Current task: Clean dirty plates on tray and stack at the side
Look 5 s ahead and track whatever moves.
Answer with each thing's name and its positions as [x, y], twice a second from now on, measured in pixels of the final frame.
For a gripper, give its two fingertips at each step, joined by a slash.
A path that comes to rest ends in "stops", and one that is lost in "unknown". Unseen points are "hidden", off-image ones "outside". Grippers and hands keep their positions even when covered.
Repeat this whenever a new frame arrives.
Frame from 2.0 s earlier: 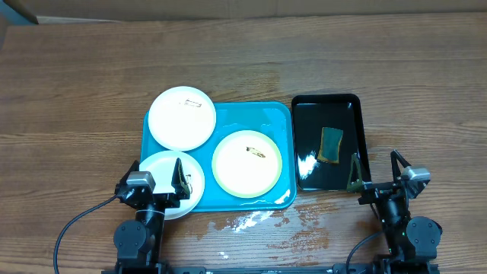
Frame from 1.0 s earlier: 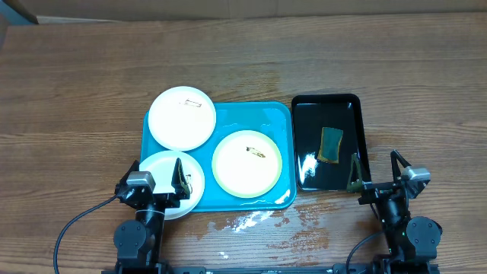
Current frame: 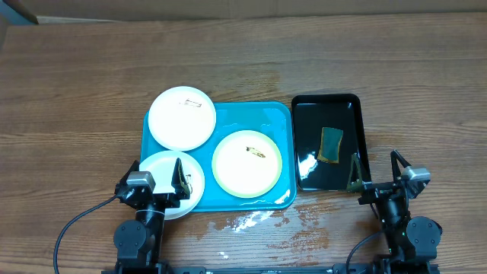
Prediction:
robot's left gripper: [138, 162]/[177, 159] [138, 162]/[177, 159] [139, 161]/[178, 159] [133, 153]/[175, 154] [135, 123]/[181, 122] [160, 107]/[197, 101] [189, 125]/[224, 123] [208, 163]/[234, 161] [224, 179]/[226, 179] [224, 168]/[227, 167] [224, 175]/[232, 173]
robot's right gripper: [355, 156]/[392, 152] [355, 156]/[392, 152] [361, 153]/[399, 152] [379, 146]/[424, 142] [366, 112]/[409, 116] [350, 109]/[375, 118] [326, 142]/[355, 151] [322, 137]/[352, 144] [321, 135]/[353, 144] stops

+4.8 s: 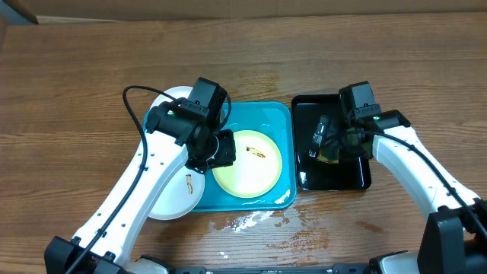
robot's left gripper: [221, 163]/[231, 160] [217, 192]/[231, 188] [220, 188]/[229, 184] [220, 189]/[228, 185] [221, 186]/[223, 185] [214, 172]/[215, 172] [207, 166]/[225, 165] [216, 169]/[230, 168] [215, 167]/[229, 165] [215, 169]/[225, 168] [216, 168]/[224, 167]
robot's right gripper: [319, 135]/[353, 145] [318, 136]/[353, 145] [318, 136]/[353, 145] [318, 136]/[353, 145] [318, 135]/[353, 145] [319, 138]/[353, 147] [319, 141]/[353, 150] [317, 156]/[343, 162] [317, 154]/[340, 159] stops

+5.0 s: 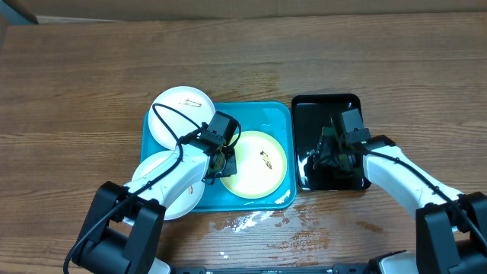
green and yellow sponge: [330, 145] [331, 147] [333, 151] [331, 150] [328, 150] [327, 150] [328, 148] [330, 146] [327, 144] [317, 141] [307, 139]
robot's left gripper: [216, 168]/[224, 167] [217, 168]/[223, 168] [216, 168]/[225, 167] [215, 168]/[225, 167] [213, 168]/[227, 167] [222, 164]/[222, 164] [222, 164]/[222, 164] [221, 164]/[222, 164] [220, 162]/[220, 162] [210, 159]/[219, 159] [215, 159]/[216, 159]
robot's right gripper: [320, 152]/[343, 157] [326, 158]/[340, 161] [317, 131]/[345, 135] [321, 136]/[338, 138] [318, 140]/[343, 143] [325, 138]/[325, 138] [330, 134]/[330, 135] [329, 137]/[330, 138] [329, 141]/[330, 142] [326, 145]/[326, 145] [303, 138]/[304, 138]

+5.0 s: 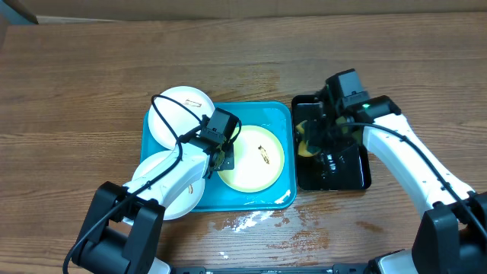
green and yellow sponge: [307, 139] hidden hidden hidden hidden hidden hidden hidden [263, 153] [262, 153] [264, 158]
robot's right gripper: [303, 138]/[304, 138] [264, 149]/[264, 149] [261, 159]/[261, 159] [253, 154]/[253, 154] [247, 130]/[247, 130] [254, 129]/[254, 129] [263, 135]/[264, 135] [270, 142]/[271, 142] [268, 148]/[268, 148] [263, 143]/[263, 143] [270, 154]/[270, 154]

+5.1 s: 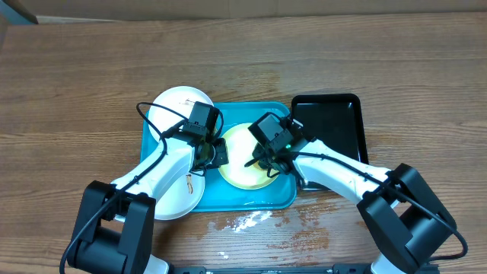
green and yellow sponge: [265, 160] [263, 158] [259, 156] [255, 153] [259, 171] [283, 170] [274, 183] [266, 182] [263, 180] [263, 165] [262, 153]
robot's right gripper: [268, 153]/[269, 153] [268, 148]/[268, 148] [263, 133]/[263, 133] [254, 144]/[255, 144] [257, 170]/[258, 170] [286, 163]/[286, 163] [271, 185]/[271, 185] [264, 183]/[264, 183] [261, 180]/[261, 180] [265, 161]/[265, 162] [261, 151]/[262, 151]

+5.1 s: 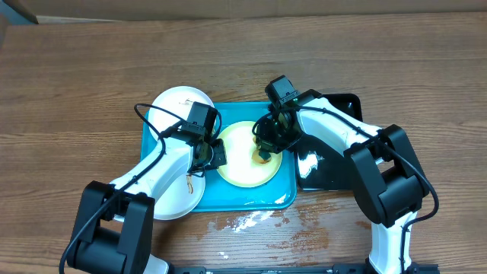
yellow-green plate: [249, 154] [249, 155] [242, 148] [248, 117] [256, 91] [245, 78] [244, 88] [246, 84] [242, 84] stops
green and yellow sponge: [262, 151] [247, 124] [314, 112] [344, 133] [343, 138] [326, 139] [326, 139] [326, 138] [327, 139] [325, 137] [323, 135]
robot's left gripper: [214, 161]/[214, 161] [214, 161]/[214, 161] [207, 148]/[207, 148] [217, 106]/[217, 106] [230, 94]/[230, 94] [220, 86]/[220, 86] [207, 83]/[207, 83] [204, 76]/[204, 76] [201, 78]/[201, 78] stops
robot's right gripper: [261, 149]/[261, 149] [244, 121]/[244, 121] [317, 109]/[317, 109] [349, 130]/[349, 130] [340, 133]/[341, 133] [321, 131]/[329, 132] [316, 133]/[339, 136] [324, 141]/[332, 142] [325, 148]/[339, 150] [330, 151]/[337, 152] [332, 144]/[335, 145]

